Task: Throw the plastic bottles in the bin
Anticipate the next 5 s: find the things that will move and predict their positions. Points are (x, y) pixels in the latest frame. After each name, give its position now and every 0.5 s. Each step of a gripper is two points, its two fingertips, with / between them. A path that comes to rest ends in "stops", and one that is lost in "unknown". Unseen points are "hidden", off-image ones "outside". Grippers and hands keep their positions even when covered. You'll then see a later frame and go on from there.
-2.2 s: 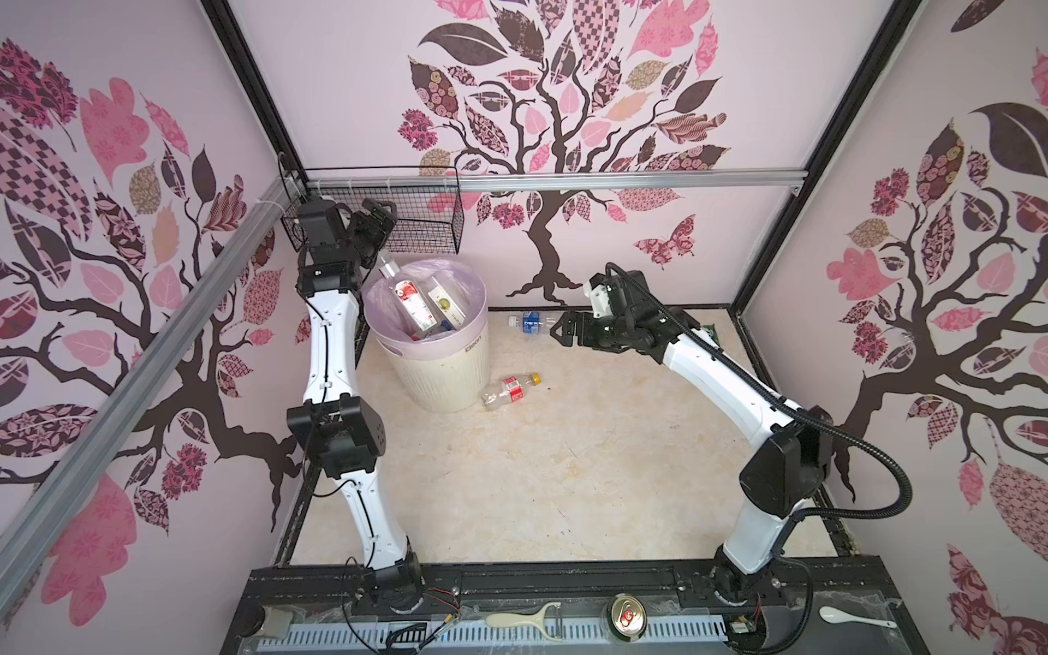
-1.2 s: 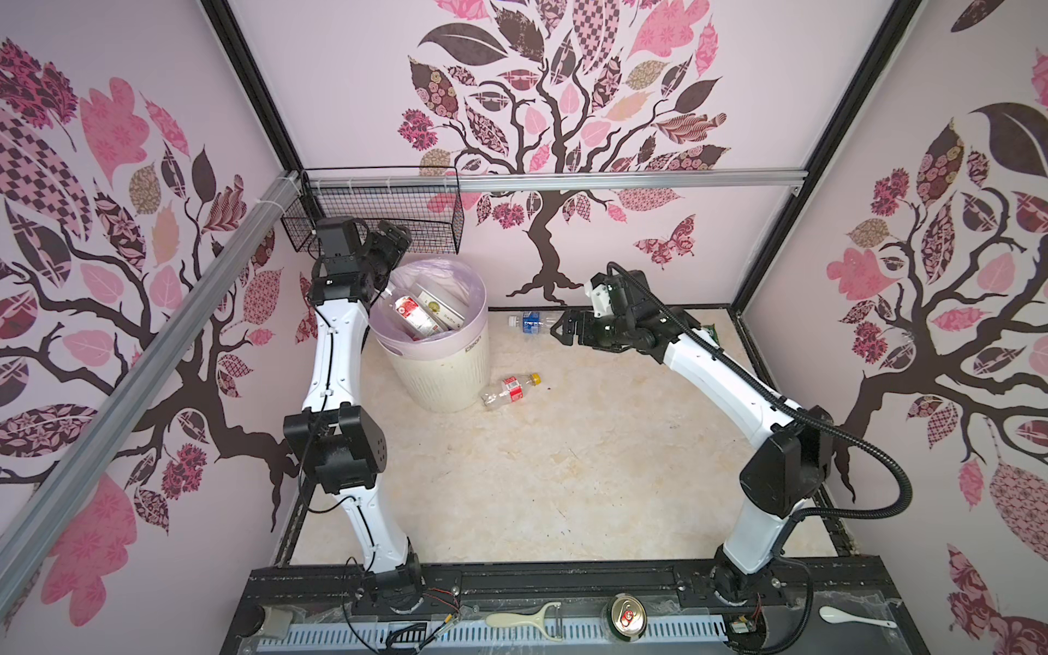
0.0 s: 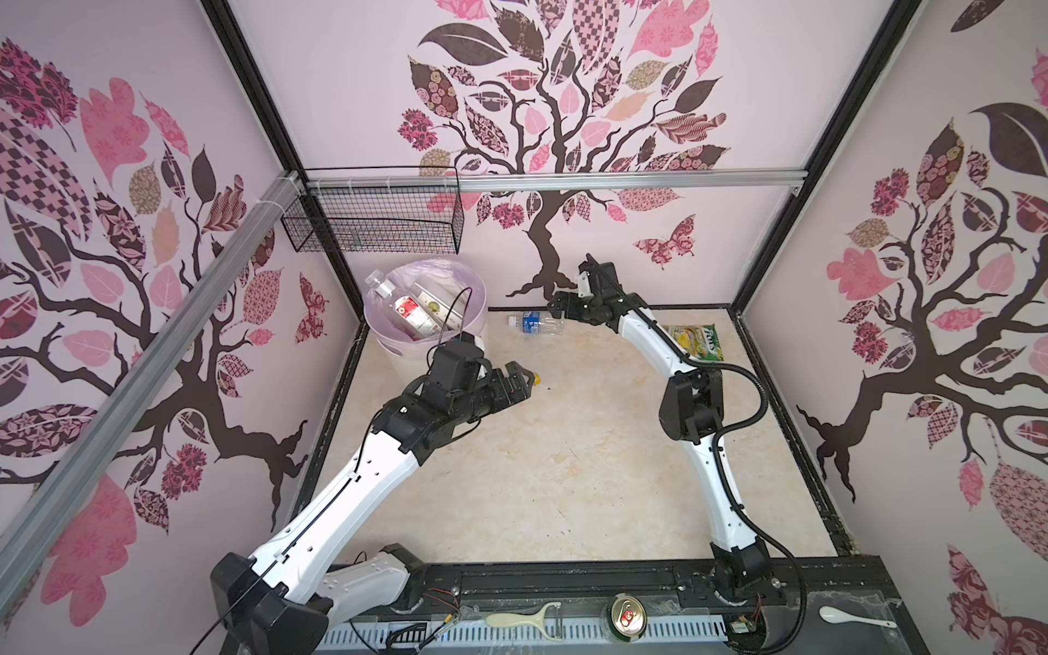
white bin with purple liner: (431, 334) (431, 334) (431, 334) (431, 334) (431, 334) (431, 334) (431, 334) (427, 335) (419, 338) (410, 341) (399, 344)
clear bottle with red-and-white label: (406, 308) (406, 308) (406, 308) (406, 308) (406, 308) (406, 308) (406, 308) (402, 309) (393, 310) (384, 312) (376, 314)
left gripper: (516, 364)/(532, 388) (510, 382)/(526, 405) (512, 388)/(529, 411) (513, 389)/(529, 412) (510, 390)/(527, 413) (509, 392)/(526, 415) (507, 392)/(524, 415) (500, 389)/(516, 413) (489, 387)/(505, 410) (492, 371)/(506, 394) (504, 346)/(515, 369)
right gripper: (553, 295)/(552, 316) (545, 292)/(543, 312) (542, 294)/(541, 314) (533, 300)/(535, 319) (521, 307)/(526, 325) (514, 320)/(521, 337) (522, 310)/(526, 328) (527, 289)/(523, 309) (498, 313)/(493, 332) (516, 318)/(516, 337) (565, 309)/(574, 331)

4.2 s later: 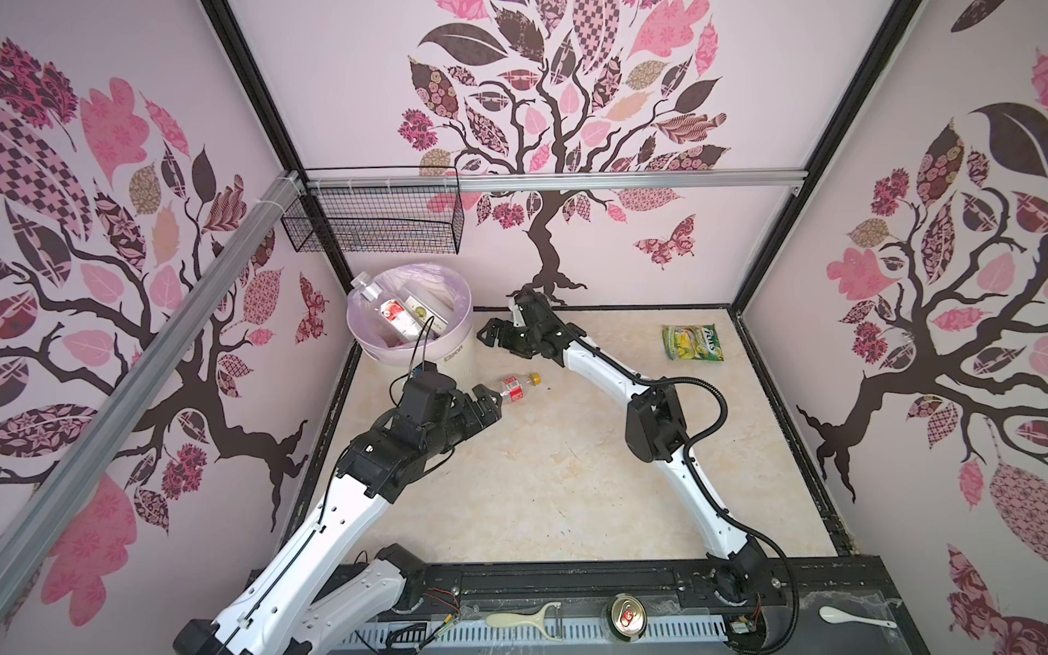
white bin with purple liner: (416, 339) (405, 342) (395, 345) (387, 347) stops
clear bottle with red-and-white label: (390, 311) (381, 313) (372, 315) (365, 316) stops
left gripper: (485, 386)/(501, 409) (497, 361)/(510, 384) (509, 336)/(519, 359) (519, 314)/(526, 336) (519, 304)/(527, 322) (511, 303)/(518, 320) (507, 306)/(511, 325) (510, 312)/(509, 337) stops
right gripper: (486, 323)/(481, 341) (535, 314)/(539, 335) (585, 306)/(597, 329) (623, 305)/(644, 330) (621, 329)/(647, 355) (621, 334)/(647, 362) (621, 339)/(647, 366) stops

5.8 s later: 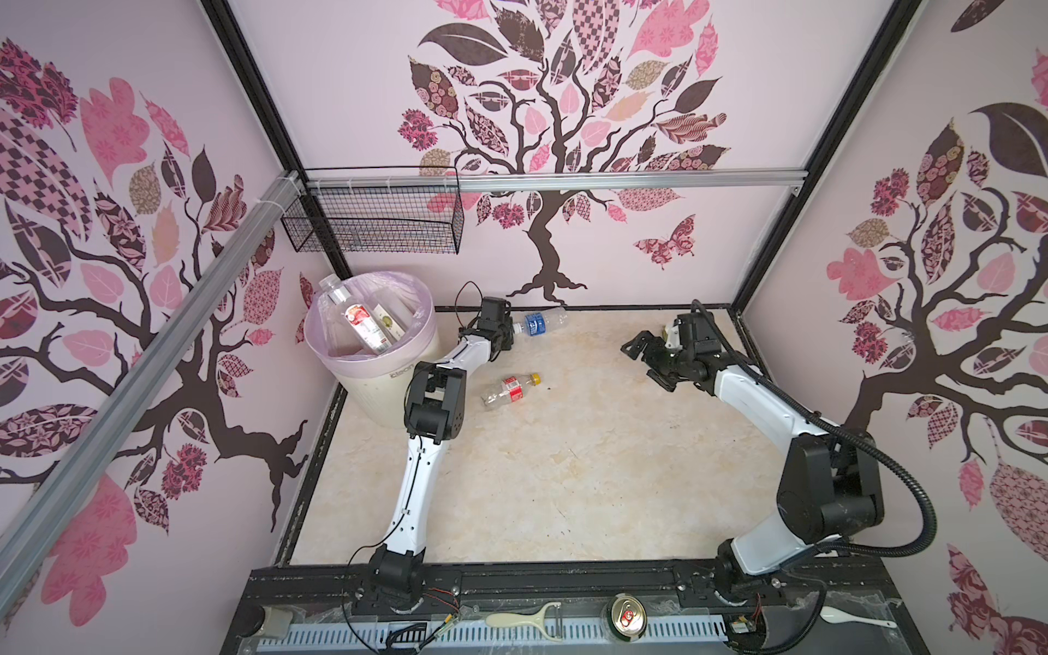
blue-label water bottle: (540, 323) (532, 344) (530, 350) (529, 350) (527, 352) (534, 354) (505, 307) (401, 251) hidden hidden hidden
left gripper: (511, 318)/(511, 341) (512, 319)/(511, 343) (515, 322)/(508, 345) (518, 326)/(504, 347) (516, 331)/(503, 352) (522, 332)/(509, 352) (491, 277)/(477, 303) (379, 220)/(364, 250) (381, 217)/(380, 247) (420, 229)/(436, 258) (500, 298)/(504, 328)
right gripper: (622, 347)/(649, 375) (621, 346)/(647, 374) (620, 345)/(646, 373) (619, 344)/(645, 372) (619, 344)/(645, 372) (619, 344)/(645, 372) (619, 331)/(645, 357) (587, 351)/(616, 372) (579, 358)/(608, 378) (579, 358)/(609, 379) (588, 364)/(617, 386)

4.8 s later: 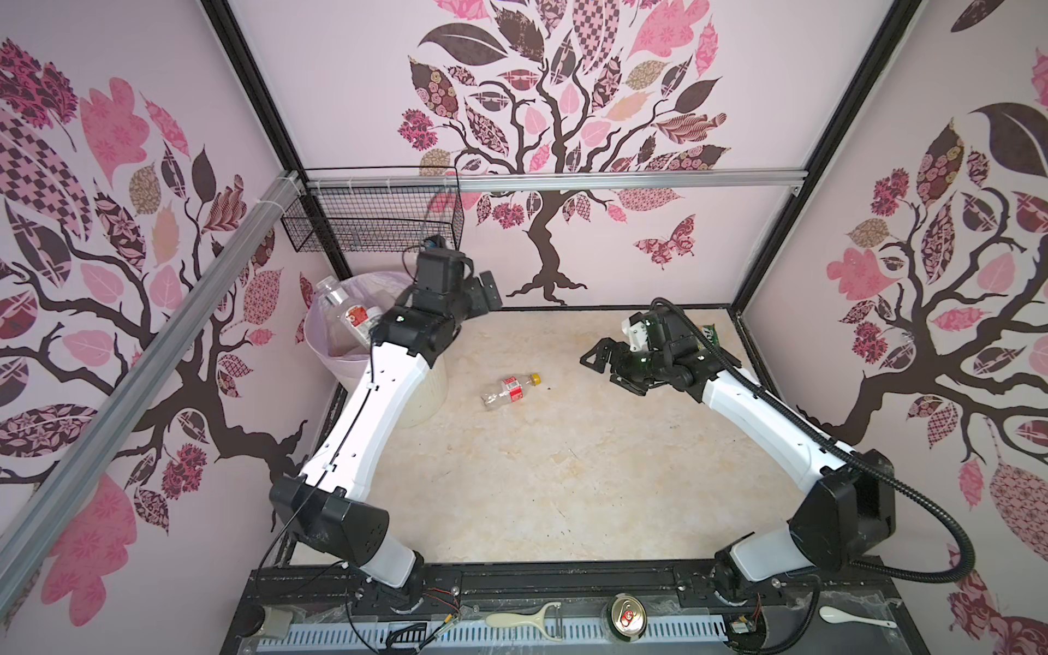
yellow-capped red-label bottle: (511, 390) (511, 390) (511, 390) (511, 390) (510, 390) (511, 382) (439, 283) (321, 182) hidden (383, 295) (388, 283)
left gripper: (490, 273)/(499, 306) (515, 336)/(511, 361) (529, 376)/(516, 397) (529, 384)/(515, 406) (529, 384)/(516, 406) (526, 374)/(517, 396) (457, 285)/(463, 311) (352, 193)/(380, 234) (403, 249)/(421, 272) (406, 316)/(426, 341) (407, 339)/(428, 368)
right gripper: (581, 359)/(611, 380) (598, 372)/(627, 395) (609, 381)/(638, 405) (613, 386)/(641, 412) (614, 387)/(642, 413) (614, 384)/(642, 409) (606, 368)/(632, 393) (599, 373)/(627, 396) (599, 373)/(627, 396) (632, 364)/(633, 389) (665, 392)/(659, 418)

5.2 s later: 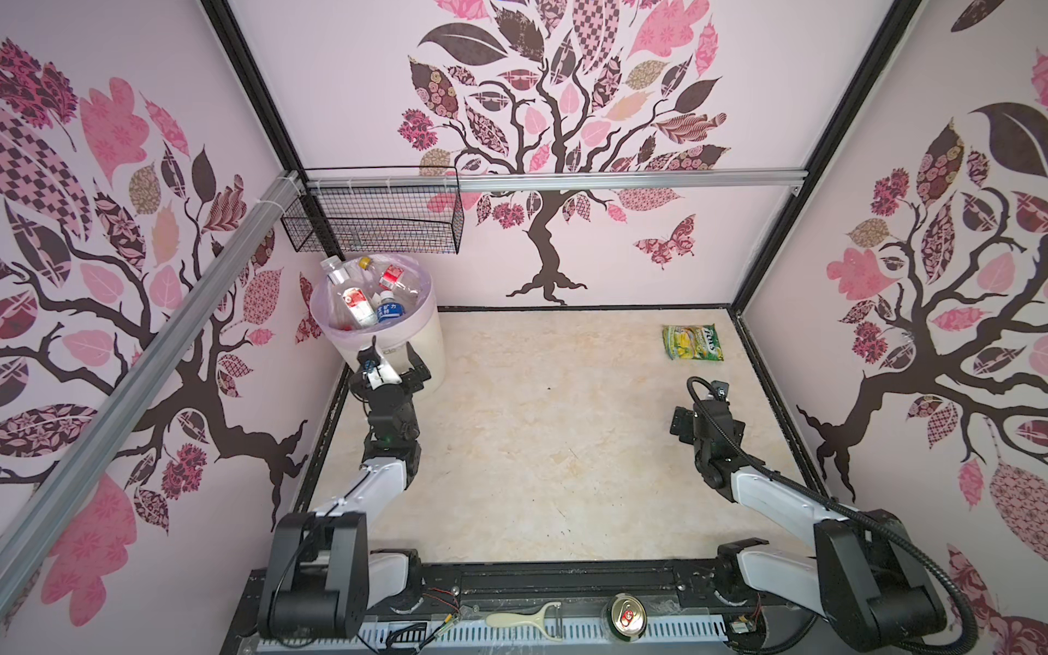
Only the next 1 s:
left gripper: (408, 344)/(429, 375) (431, 385)/(442, 411) (432, 390)/(444, 418)

